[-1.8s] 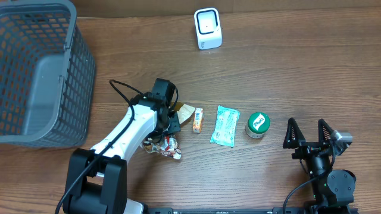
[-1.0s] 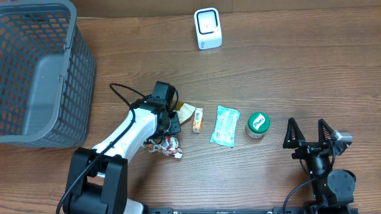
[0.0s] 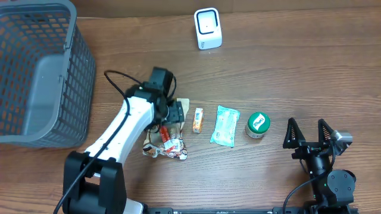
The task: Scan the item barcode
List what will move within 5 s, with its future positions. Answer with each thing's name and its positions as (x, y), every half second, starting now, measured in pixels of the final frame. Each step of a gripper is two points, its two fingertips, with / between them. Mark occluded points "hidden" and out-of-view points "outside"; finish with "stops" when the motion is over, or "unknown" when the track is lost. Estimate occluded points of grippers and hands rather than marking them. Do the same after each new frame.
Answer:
robot's left gripper: (156, 122)/(178, 117) (156, 122)/(163, 120) (157, 136)/(164, 133) (162, 135)/(162, 135) (162, 135)/(162, 135) (156, 135)/(168, 134) (147, 123)/(174, 120) (146, 106)/(175, 102) (147, 105)/(175, 101) stops
robot's right gripper: (292, 120)/(320, 120) (292, 120)/(320, 120) (292, 120)/(320, 120) (292, 120)/(320, 120) (292, 120)/(320, 120) (292, 120)/(320, 120) (292, 120)/(320, 120) (292, 120)/(320, 120) (291, 120)/(319, 120) (291, 123)/(318, 123) (317, 94)/(352, 101)

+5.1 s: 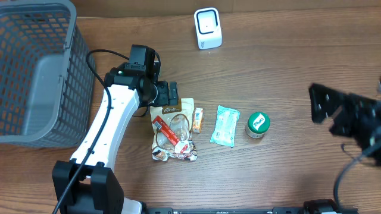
robot's right gripper: (311, 83)/(346, 92) (300, 88)/(305, 90) (279, 108)/(301, 121) (248, 116)/(277, 125) (246, 120)/(275, 126) (244, 124)/(273, 128) (245, 128)/(272, 131) (249, 128)/(268, 131) (248, 129)/(270, 132) (252, 130)/(270, 132) (242, 102)/(261, 104)

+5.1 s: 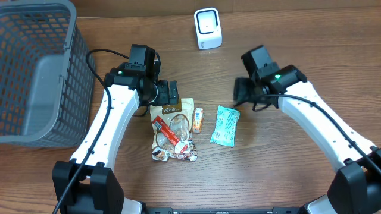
green-lidded jar: hidden (232, 45) (219, 24) (209, 8) (208, 11) (207, 13) (207, 10) (207, 7) (238, 14) (290, 83) (318, 113)
robot's right gripper: (237, 93)/(256, 94) (221, 48)/(241, 48) (210, 26)/(229, 21) (201, 10)/(219, 5) (199, 19)/(216, 15) (201, 18)/(218, 13) (203, 15)/(219, 12) (201, 8)/(217, 5) (229, 10)/(250, 8) (292, 95)/(311, 102) (315, 115)/(330, 127)

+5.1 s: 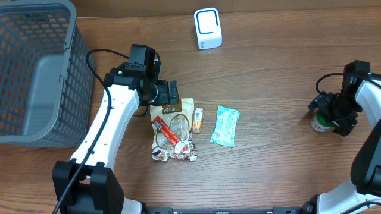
robot's left gripper: (147, 101)/(175, 97) (147, 101)/(175, 97) (147, 101)/(175, 97) (147, 101)/(175, 97) (147, 101)/(175, 97) (149, 87)/(177, 84) (196, 97)/(197, 97) (223, 124)/(223, 124) (216, 121)/(216, 121) (214, 125)/(214, 125) (213, 128)/(213, 128)
robot's right gripper: (312, 113)/(333, 130) (318, 101)/(342, 121) (283, 95)/(292, 98) (228, 111)/(237, 110) (236, 123)/(244, 122) (245, 112)/(254, 112) (263, 108)/(273, 110) (260, 112)/(273, 114) (251, 114)/(264, 116) (247, 117)/(259, 118) (247, 117)/(259, 118)

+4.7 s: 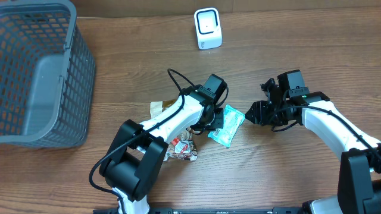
teal wipes packet: (227, 126) (227, 126) (227, 126) (230, 125) (236, 126) (238, 127) stops
robot's left gripper: (213, 127)/(213, 127) (216, 120)/(217, 120) (219, 125)/(219, 125) (222, 124)/(222, 124) (229, 126)/(229, 126) (230, 126)/(230, 126) (226, 124)/(230, 124) (220, 136)/(225, 136) (224, 137)/(225, 137) (222, 130)/(230, 130) (225, 143)/(232, 144)
robot's right gripper: (247, 117)/(259, 118) (247, 118)/(260, 119) (246, 120)/(262, 122) (242, 122)/(255, 124) (241, 120)/(254, 124) (244, 118)/(257, 121) (244, 115)/(259, 118) stops

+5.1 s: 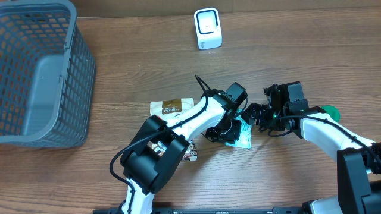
teal wipes packet: (239, 128) (238, 120) (239, 119) (239, 119) (240, 119) (240, 119) (240, 119) (239, 121) (238, 119) (240, 110) (243, 100)
robot's left gripper: (226, 142)/(232, 143) (218, 124)/(224, 126) (217, 109)/(227, 110) (221, 119)/(231, 119) (220, 122)/(227, 122) (220, 122)/(227, 122) (220, 122)/(227, 122) (220, 122)/(227, 122) (215, 91)/(225, 90) (153, 73)/(168, 68) (121, 79)/(148, 67)
robot's right gripper: (243, 117)/(261, 120) (243, 117)/(261, 121) (243, 112)/(262, 116) (246, 111)/(266, 114) (246, 112)/(267, 114) (247, 112)/(268, 114) (245, 116)/(254, 118) (248, 118)/(249, 118) (247, 120)/(248, 120) (248, 108)/(249, 108) (254, 96)/(255, 96)

